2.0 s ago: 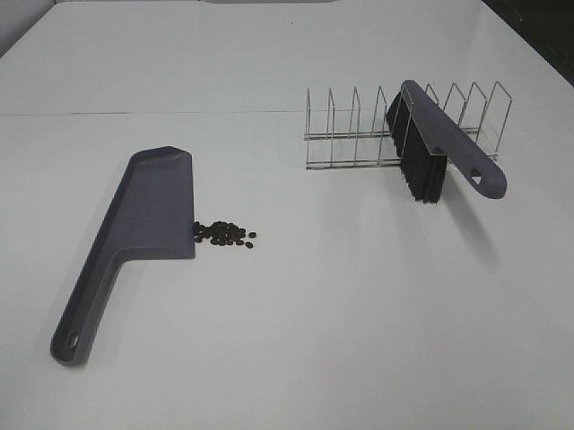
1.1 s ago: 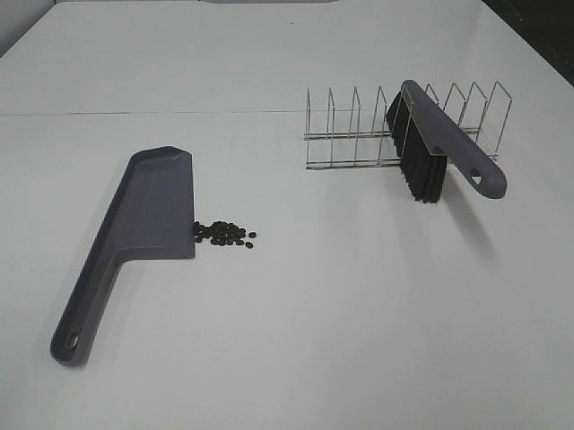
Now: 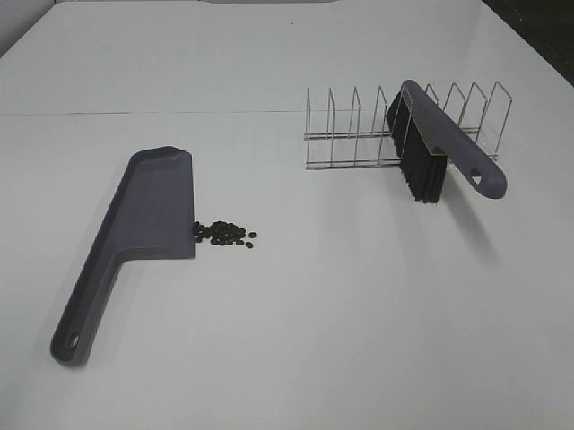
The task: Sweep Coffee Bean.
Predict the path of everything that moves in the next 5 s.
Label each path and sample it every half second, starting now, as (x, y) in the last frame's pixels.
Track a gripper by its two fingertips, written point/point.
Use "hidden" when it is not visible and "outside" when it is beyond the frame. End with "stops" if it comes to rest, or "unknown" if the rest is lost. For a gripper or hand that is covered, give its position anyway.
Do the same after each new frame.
left gripper: outside outside outside outside (0, 260)/(36, 247) (19, 281)/(79, 268) (40, 299)/(118, 287) (50, 295)/(120, 286) (64, 297)/(117, 292) (72, 293)/(106, 293) (61, 286)/(89, 292)

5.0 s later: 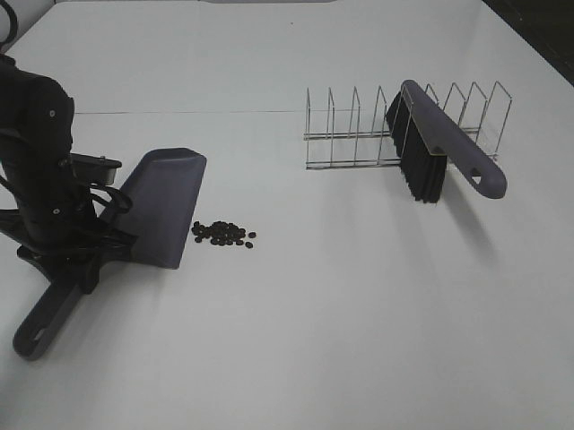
grey dustpan: (124, 235) (116, 198) (113, 187) (113, 188) (113, 188) (111, 191) (108, 195) stops
left gripper: (61, 286)/(89, 292) (45, 250)/(73, 257) (39, 238)/(68, 245) (39, 238)/(68, 245) (39, 238)/(68, 245) (38, 241)/(66, 248) (36, 244)/(64, 252) stops
right gripper: outside outside outside outside (526, 46)/(572, 49) (488, 65)/(545, 69) (437, 92)/(506, 96) (411, 112)/(479, 115) (401, 127)/(463, 128) (405, 144)/(452, 142) (418, 140)/(447, 135)

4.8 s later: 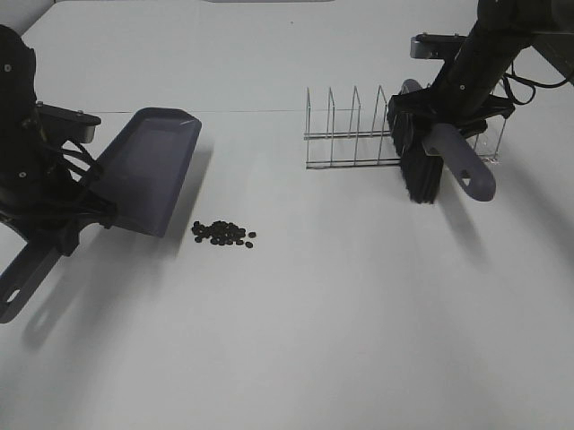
grey dustpan: (110, 197) (108, 198) (106, 198) (102, 198) (102, 205) (111, 222) (133, 240) (134, 241) stops
grey brush with black bristles: (435, 146) (447, 134) (471, 112) (497, 71) (492, 96) (459, 174) (414, 234) (333, 240) (251, 245) (225, 231) (207, 202)
pile of dark coffee beans: (222, 234) (222, 234) (222, 234) (222, 234) (222, 234) (222, 234) (222, 234) (220, 234) (217, 235) (186, 235) (163, 234)
left gripper: (38, 248)/(68, 255) (36, 247)/(66, 255) (32, 245)/(61, 253) (27, 243)/(55, 251) (25, 246)/(51, 256) (34, 258)/(58, 270) (62, 279)/(84, 290) (64, 281)/(86, 293) (65, 284)/(88, 296) stops
right gripper: (415, 146)/(445, 142) (421, 131)/(449, 125) (440, 105)/(466, 97) (466, 61)/(493, 51) (457, 83)/(486, 73) (414, 160)/(443, 150) (358, 218)/(385, 206) (286, 220)/(313, 209) (213, 222)/(242, 212) (186, 205)/(213, 194) (168, 184)/(195, 172)

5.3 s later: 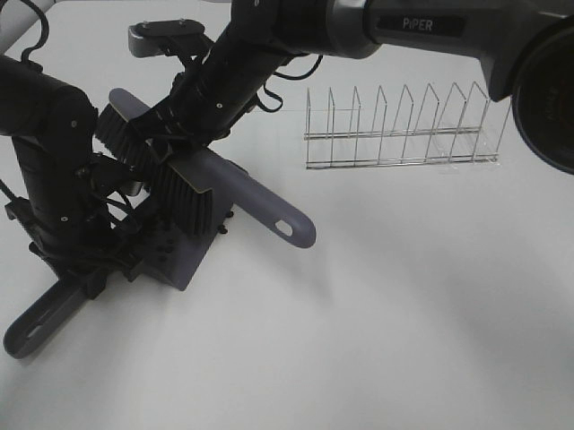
grey dustpan: (136, 245) (139, 247) (139, 248) (139, 249) (138, 250) (138, 250) (136, 248) (126, 226) (115, 205) (116, 197) (122, 198)
grey brush with black bristles: (197, 171) (220, 119) (332, 166) (274, 219) (288, 175) (308, 124) (335, 87) (407, 142) (478, 197) (494, 216) (472, 190)
pile of dark coffee beans: (156, 233) (155, 232) (155, 233) (155, 234) (154, 233) (153, 232) (150, 229) (136, 209) (121, 190) (122, 184) (130, 184)
left gripper: (68, 287)/(91, 298) (70, 288)/(93, 299) (70, 288)/(93, 300) (70, 289)/(93, 301) (69, 291)/(94, 302) (69, 293)/(94, 303) (67, 293)/(93, 301) (59, 277)/(87, 284) (50, 262)/(80, 267) (52, 256)/(83, 260) (58, 256)/(90, 260)
right gripper: (159, 161)/(187, 150) (184, 114)/(214, 102) (289, 162)/(313, 148) (233, 197)/(260, 185) (244, 157)/(271, 144) (259, 111)/(287, 98) (282, 78)/(312, 64) (359, 128)/(393, 116) (436, 177)/(474, 168) (454, 195)/(493, 188) (435, 174)/(470, 168)

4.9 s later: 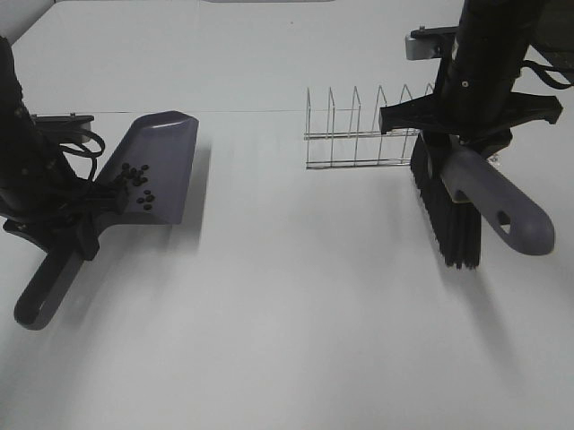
grey dustpan: (122, 197) (122, 199) (122, 200) (122, 201) (123, 202) (123, 203) (123, 204) (122, 205) (121, 207) (124, 206) (142, 211)
grey brush with black bristles: (472, 195) (470, 177) (456, 170) (445, 151) (439, 146) (435, 152) stops
pile of dark coffee beans: (130, 184) (130, 185) (131, 185) (131, 186) (133, 188) (133, 189) (134, 190) (133, 192) (130, 193) (133, 193) (143, 198)
left gripper: (58, 256)/(90, 260) (58, 256)/(90, 260) (58, 256)/(90, 260) (58, 256)/(90, 260) (58, 257)/(91, 261) (58, 257)/(91, 261) (58, 257)/(90, 261) (57, 258)/(89, 262) (57, 260)/(89, 263) (61, 259)/(94, 262) (81, 261)/(113, 264)
right gripper: (433, 177)/(469, 172) (436, 165)/(471, 160) (426, 163)/(460, 158) (419, 141)/(452, 137) (416, 136)/(448, 133) (413, 142)/(444, 138) (411, 139)/(445, 136) (404, 114)/(460, 115) (419, 64)/(483, 63) (422, 52)/(491, 56) (448, 115)/(521, 117)

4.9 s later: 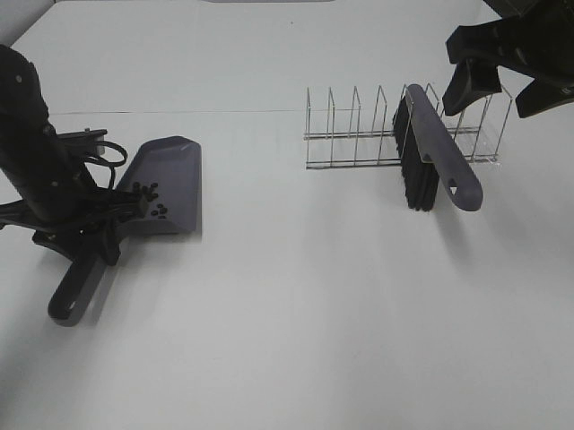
left gripper: (80, 262)/(112, 264) (85, 257)/(118, 259) (71, 255)/(132, 251) (37, 203)/(103, 201) outside outside outside outside outside outside outside
right gripper: (448, 115)/(521, 116) (449, 119)/(523, 121) (451, 118)/(525, 119) (466, 108)/(544, 107) outside outside outside outside outside outside outside

